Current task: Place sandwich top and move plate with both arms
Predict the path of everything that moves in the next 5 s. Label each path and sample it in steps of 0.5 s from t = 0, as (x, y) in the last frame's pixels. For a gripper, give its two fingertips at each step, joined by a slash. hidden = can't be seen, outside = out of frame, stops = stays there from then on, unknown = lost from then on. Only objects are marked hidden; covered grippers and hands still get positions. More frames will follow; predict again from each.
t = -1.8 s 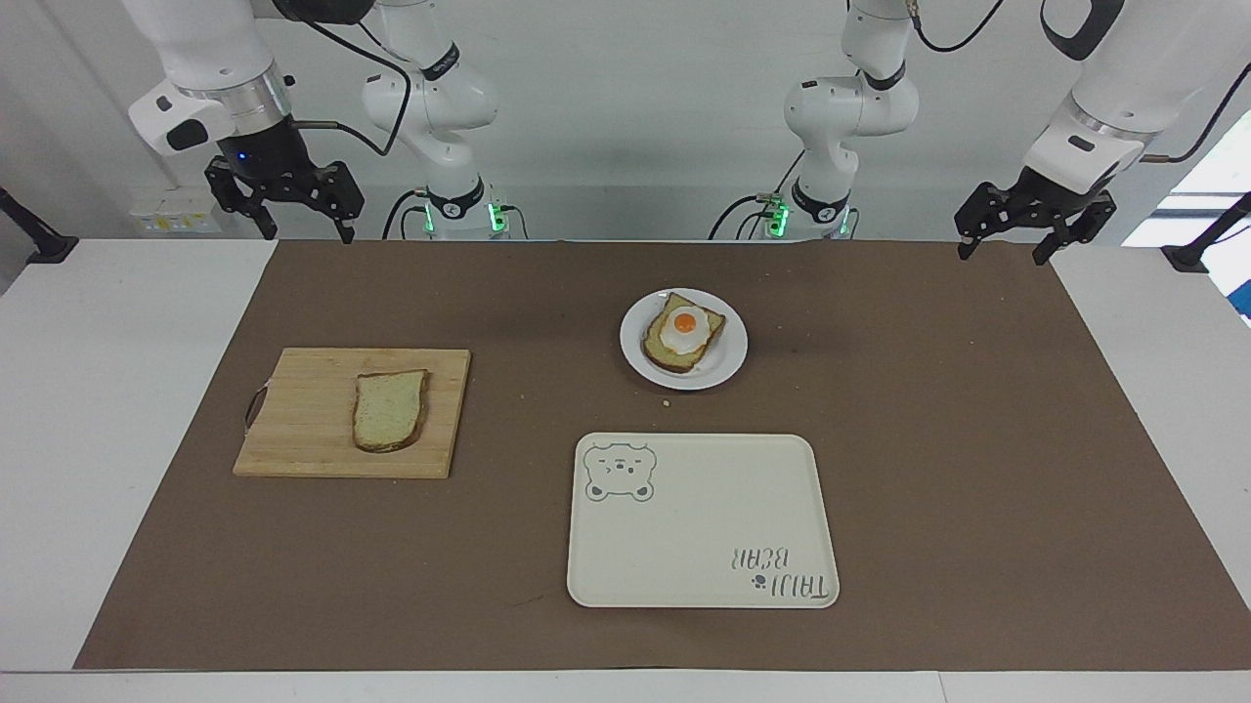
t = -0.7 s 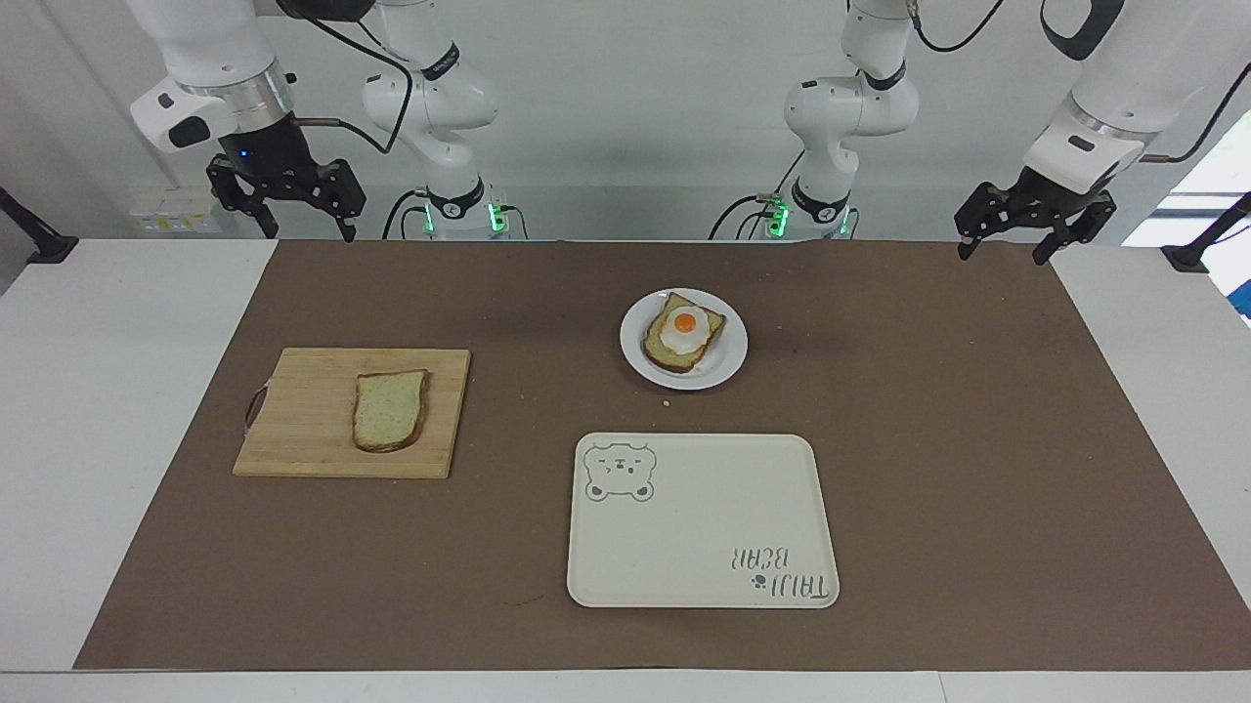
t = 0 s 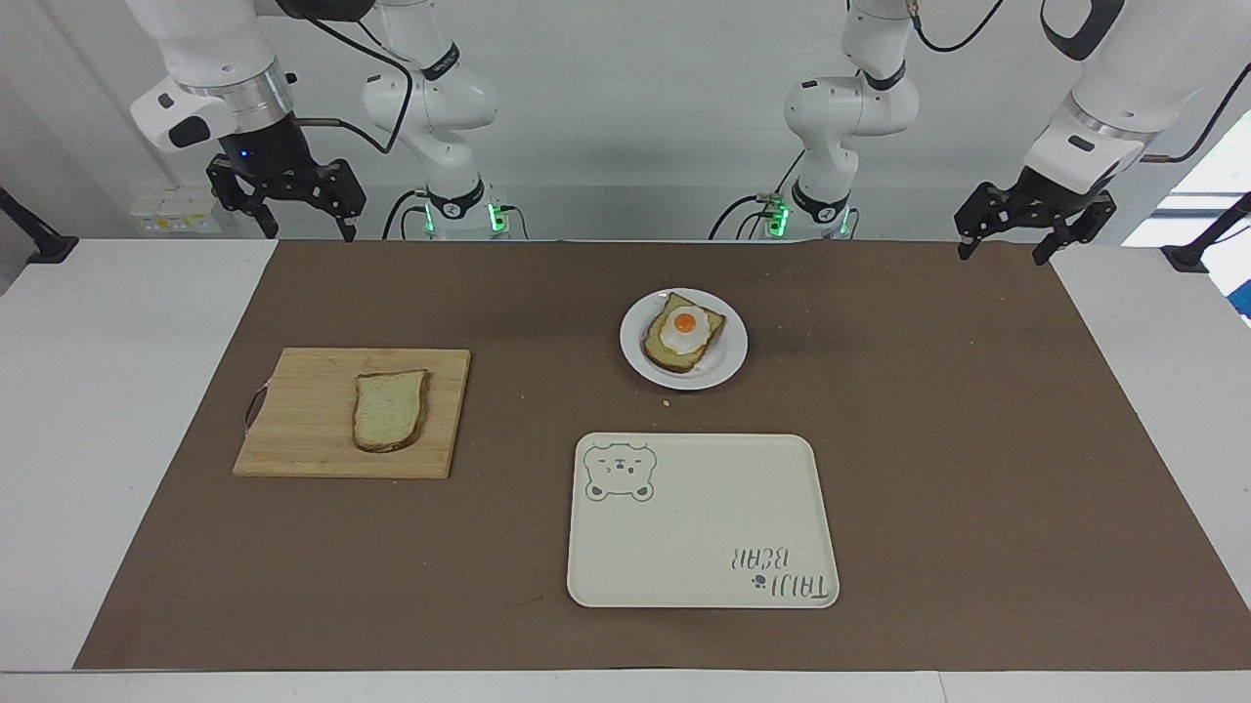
robot's right gripper: (276, 233)/(348, 236) (276, 233)/(348, 237) (276, 233)/(348, 237) (276, 233)/(348, 237) (276, 233)/(348, 237) (277, 234)/(349, 238) (288, 268)/(358, 272) (310, 316)/(375, 318) (312, 363)/(373, 360) (313, 392)/(370, 382) (335, 413)/(387, 401)

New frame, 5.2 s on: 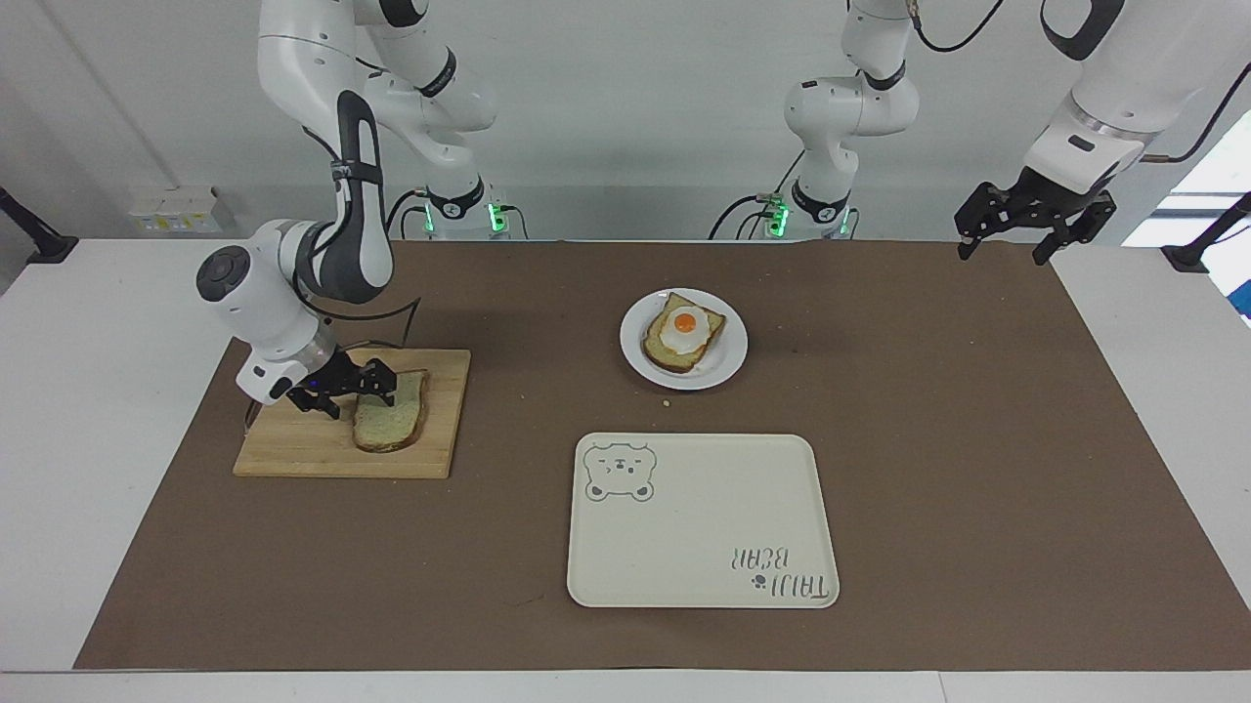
plain bread slice: (391, 410) (389, 408) (389, 408) (389, 406) (390, 388) (452, 367) (545, 352) (626, 331) (671, 324) (688, 332) (693, 336)
robot's right gripper: (339, 414)/(389, 402) (359, 413)/(383, 407) (362, 412)/(374, 409) (363, 410)/(369, 408) (359, 383)/(366, 381) (418, 361)/(425, 359) (515, 346)/(522, 345) (595, 324)/(601, 323) (642, 319)/(648, 317) (663, 327)/(669, 325) (664, 336)/(671, 335)

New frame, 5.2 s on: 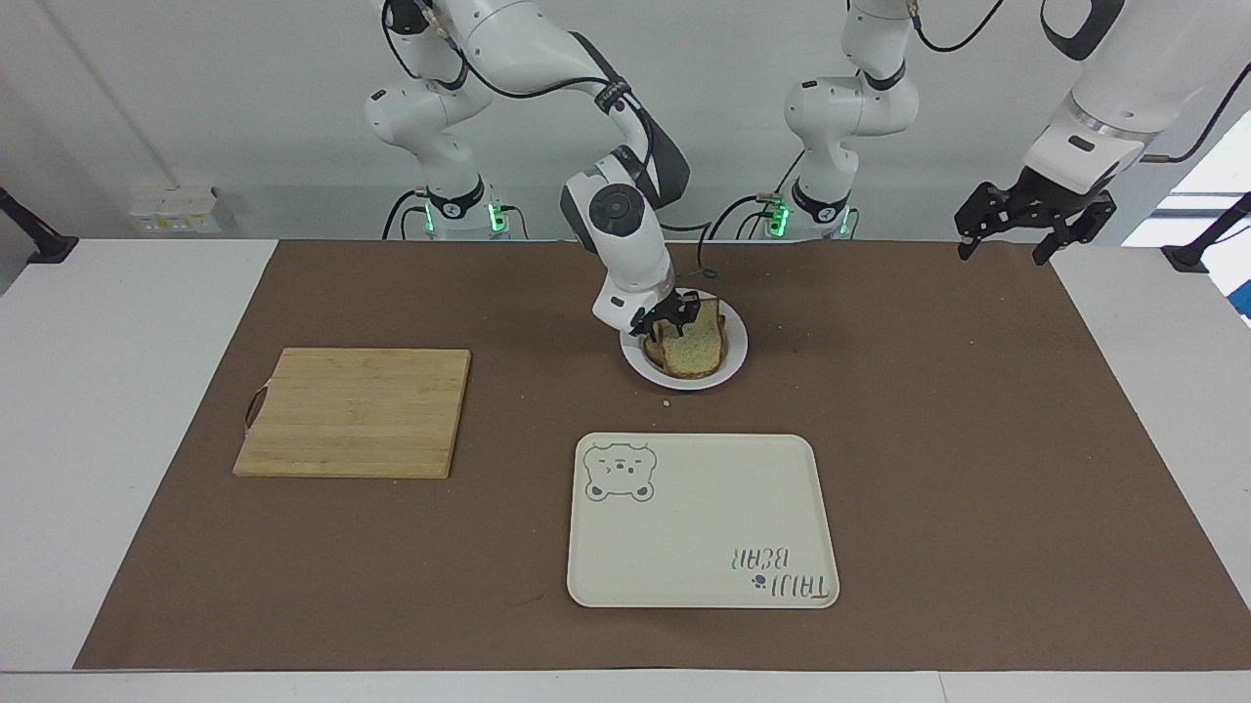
robot's left gripper: (967, 254)/(1037, 258) (967, 254)/(1037, 258) (967, 254)/(1037, 258) (962, 253)/(1032, 258) (910, 253)/(971, 266) (848, 281)/(902, 298) (801, 311)/(848, 330) (739, 323)/(778, 343) (732, 324)/(764, 350) (729, 335)/(746, 349) (721, 344)/(723, 346)
robot's right gripper: (655, 338)/(678, 333) (601, 360)/(653, 350) (512, 350)/(571, 346) (457, 319)/(519, 319) (405, 269)/(469, 267) (359, 263)/(421, 263) (321, 262)/(382, 264) (286, 244)/(351, 247) (265, 201)/(335, 204) (261, 190)/(333, 194) (261, 189)/(333, 193)

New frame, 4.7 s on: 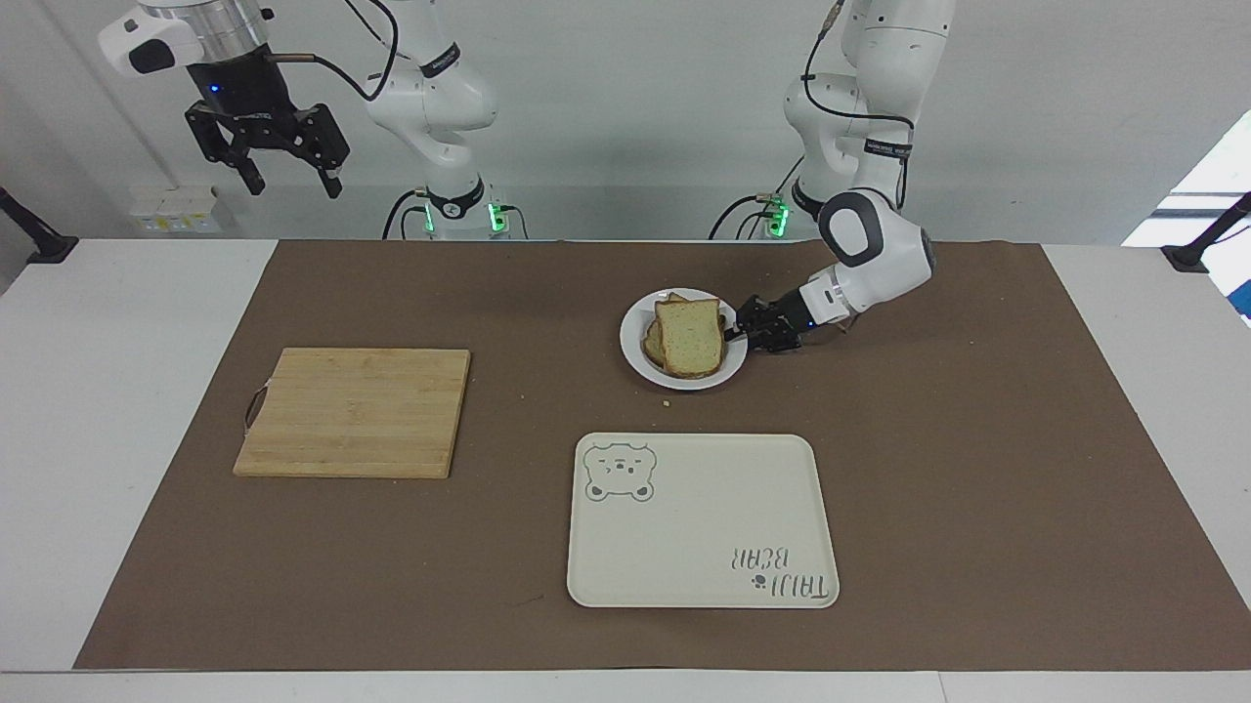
plain bread slice: (690, 336) (694, 337) (699, 347) (711, 378) (725, 430) (720, 483) (696, 492) stops
white round plate: (684, 340) (687, 341) (692, 351) (704, 382) (719, 434) (714, 485) (691, 494) stops
toast with fried egg: (684, 334) (687, 335) (691, 345) (702, 374) (715, 426) (710, 477) (688, 486) stops
robot's left gripper: (727, 340)/(740, 351) (722, 345)/(724, 346) (740, 354)/(742, 356) (750, 381)/(751, 383) (770, 431)/(772, 432) (763, 480)/(765, 481) (737, 488)/(740, 489) (771, 493)/(802, 502) (836, 453)/(883, 459) (956, 392)/(1011, 394) (981, 344)/(1046, 339)

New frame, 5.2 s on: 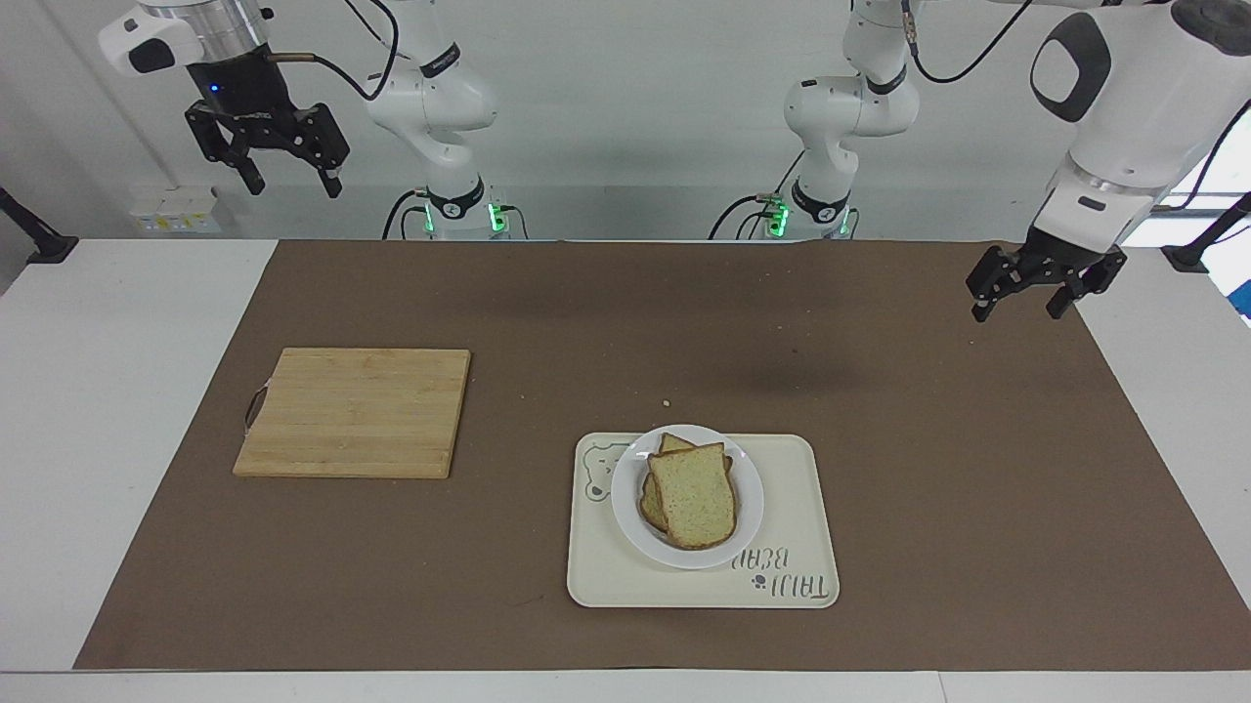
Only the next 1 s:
robot's left gripper: (982, 316)/(1052, 313) (1000, 264)/(1069, 260) (989, 265)/(1056, 262)

